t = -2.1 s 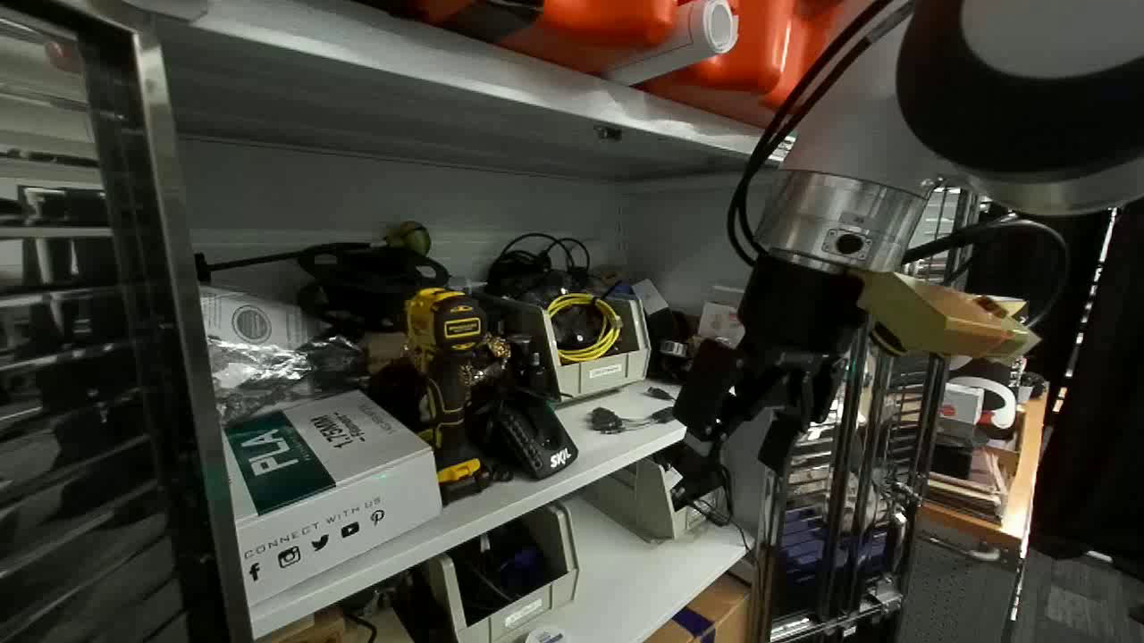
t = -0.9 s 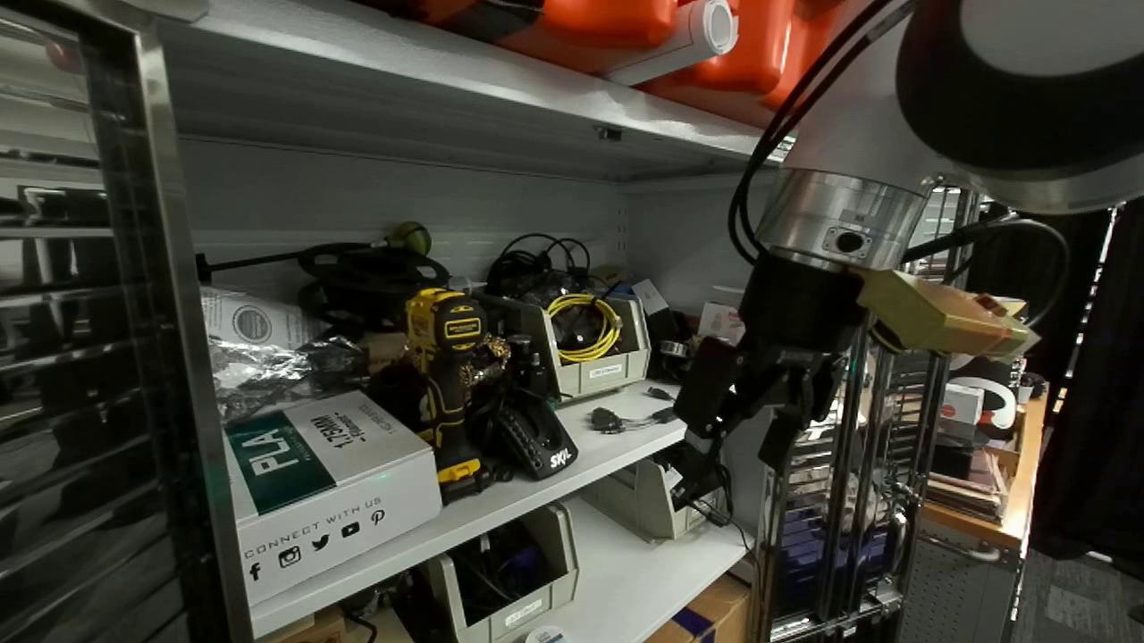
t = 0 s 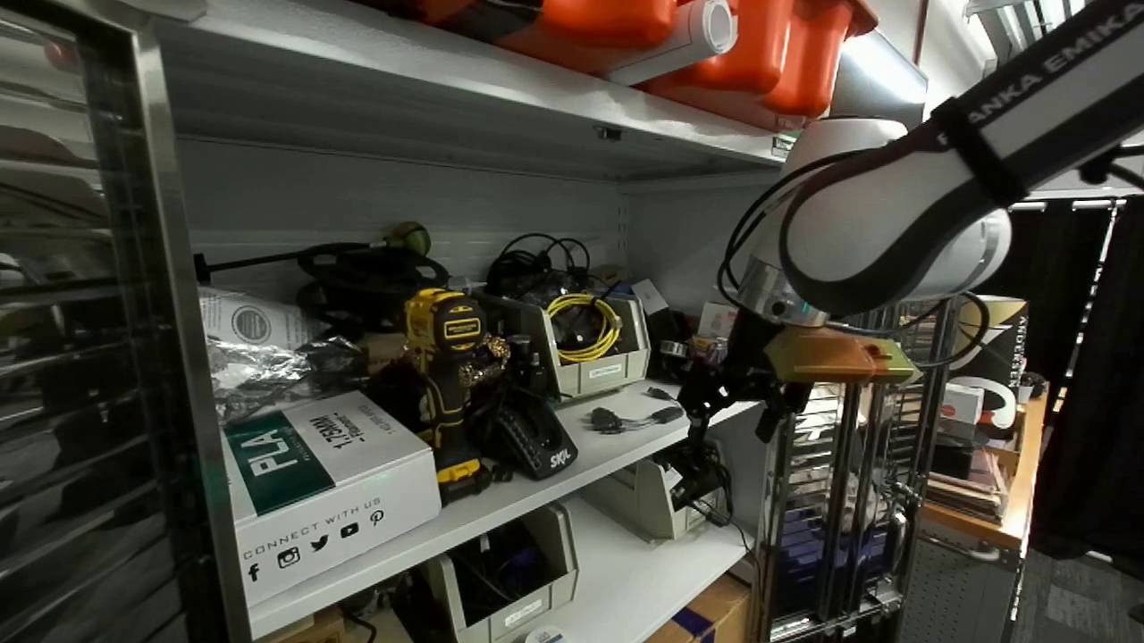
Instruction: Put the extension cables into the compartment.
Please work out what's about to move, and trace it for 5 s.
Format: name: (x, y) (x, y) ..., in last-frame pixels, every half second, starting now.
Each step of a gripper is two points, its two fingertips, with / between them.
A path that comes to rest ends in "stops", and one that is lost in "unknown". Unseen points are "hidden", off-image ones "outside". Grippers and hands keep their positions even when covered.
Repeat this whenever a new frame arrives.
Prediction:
black extension cable: (631, 420) (631, 420) (631, 420) (631, 420) (631, 420) (631, 420) (634, 423) (642, 430) (642, 420) (642, 410) (637, 361)
gripper: (760, 440)/(697, 442) (735, 404)/(677, 397) (714, 400)/(658, 389) (691, 407)/(637, 394) (690, 415)/(636, 403) (694, 422)/(640, 411) (683, 420)/(653, 415) (680, 421)/(660, 417) (686, 416)/(665, 414) (679, 384)/(658, 382) (660, 329)/(640, 324)

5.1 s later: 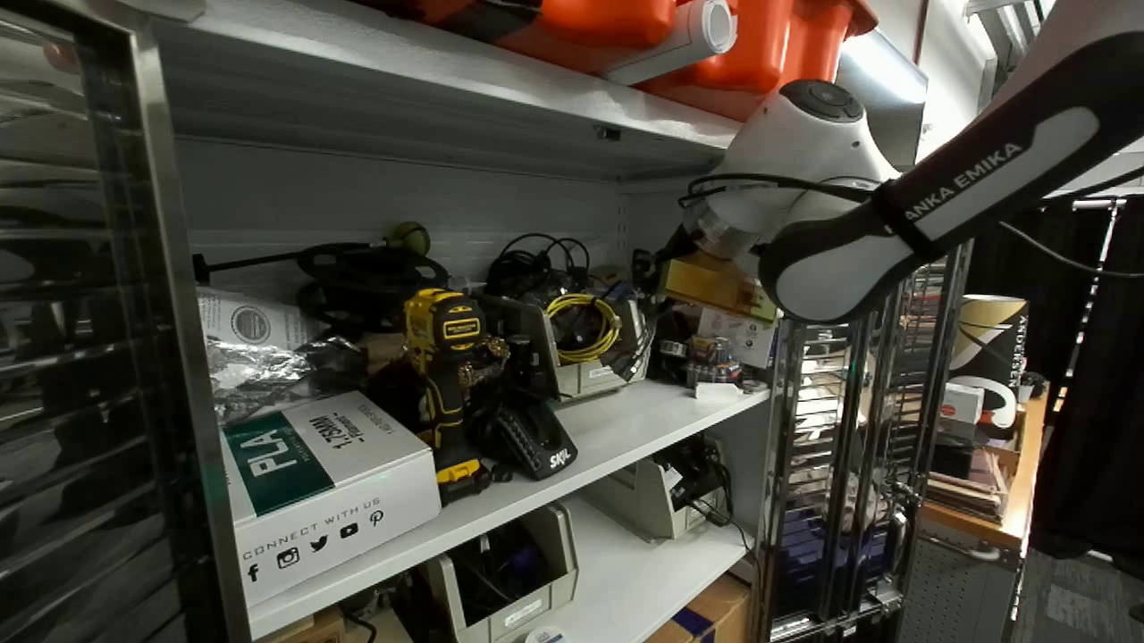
black extension cable: (635, 343) (627, 313) (595, 307) (585, 315) (580, 321) stops
gripper: (661, 311)/(641, 305) (673, 276)/(655, 270) (635, 272)/(618, 265) (601, 289)/(585, 282) (605, 305)/(574, 294) (606, 299)/(560, 281) (632, 347)/(581, 331) (683, 417)/(624, 403) (736, 574)/(663, 560) (756, 624)/(667, 612) (808, 432)/(725, 412)

